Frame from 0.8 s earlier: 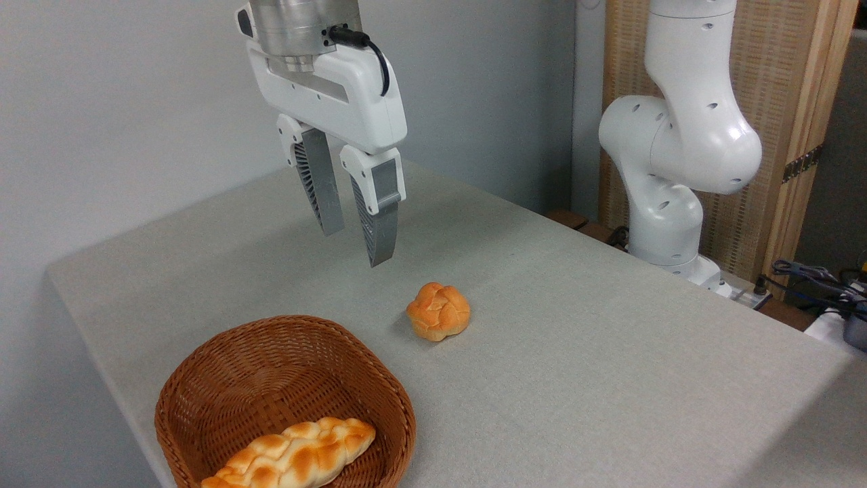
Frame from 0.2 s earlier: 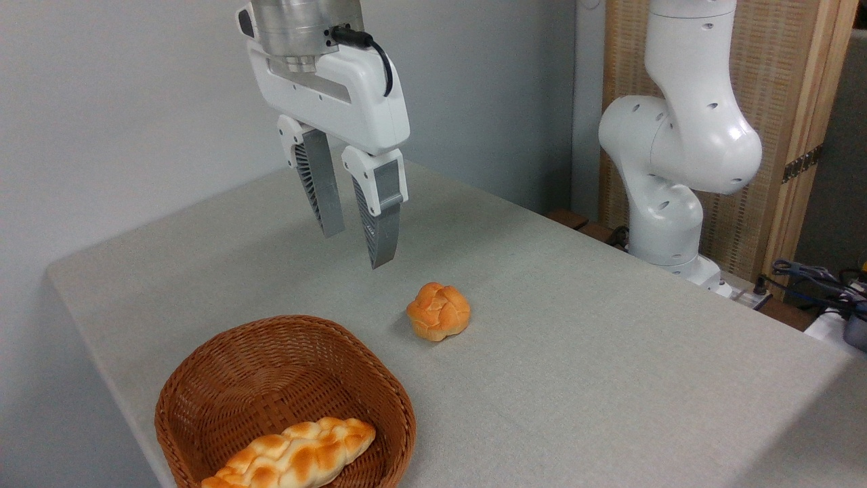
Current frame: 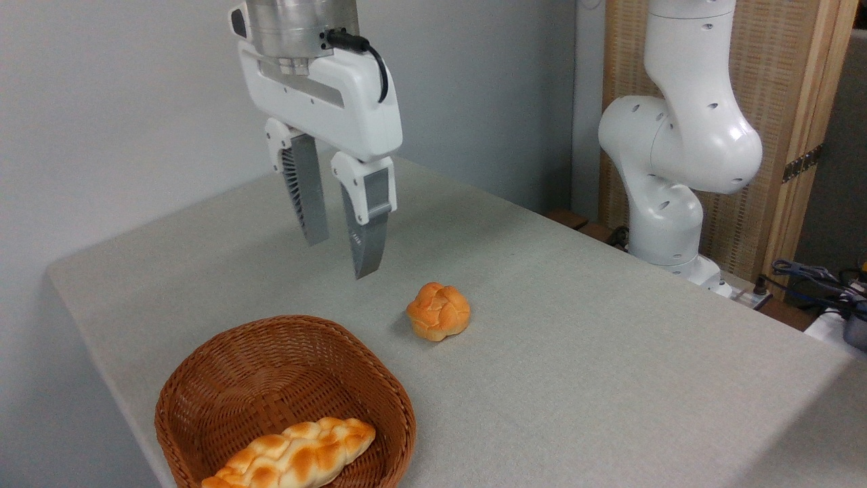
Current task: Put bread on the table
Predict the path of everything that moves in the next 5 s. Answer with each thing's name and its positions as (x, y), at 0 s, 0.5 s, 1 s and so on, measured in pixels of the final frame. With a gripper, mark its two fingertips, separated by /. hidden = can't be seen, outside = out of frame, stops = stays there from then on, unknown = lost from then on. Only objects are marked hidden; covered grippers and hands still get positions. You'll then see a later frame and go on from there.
long braided bread loaf: (290, 457) (290, 457) (290, 457) (290, 458) (291, 458) (291, 429) (353, 360) (454, 323) (477, 336) (492, 345) (496, 350)
robot gripper: (318, 241)/(366, 275) (292, 344)/(339, 384) (279, 416)/(321, 460) (284, 435)/(319, 480) (286, 440)/(314, 481) (290, 409)/(314, 441) (353, 333)/(380, 363) (446, 298)/(478, 326) (459, 313)/(506, 341) (444, 307)/(498, 335) (384, 269)/(435, 299)

